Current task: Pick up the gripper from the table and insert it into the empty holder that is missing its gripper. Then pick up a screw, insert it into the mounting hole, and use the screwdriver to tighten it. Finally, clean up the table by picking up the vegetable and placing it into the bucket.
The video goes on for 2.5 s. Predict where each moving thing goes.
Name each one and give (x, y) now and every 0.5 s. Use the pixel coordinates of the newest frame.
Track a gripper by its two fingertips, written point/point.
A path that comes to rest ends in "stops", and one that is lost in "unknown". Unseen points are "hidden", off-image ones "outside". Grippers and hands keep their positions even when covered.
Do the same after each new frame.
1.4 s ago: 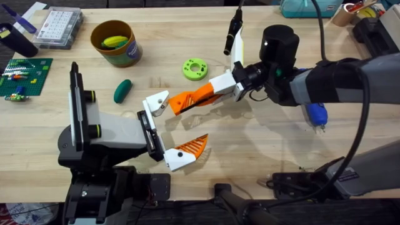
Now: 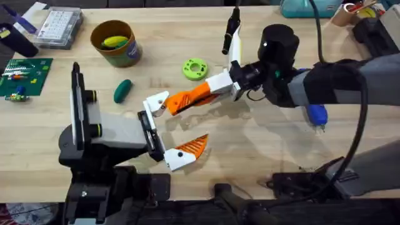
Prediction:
orange gripper finger piece: (184, 102) (182, 100) (175, 102) (171, 103) stops
right gripper: (178, 110)/(187, 107) (176, 108)/(186, 106) (169, 110)/(179, 107) (163, 111)/(174, 108) stops

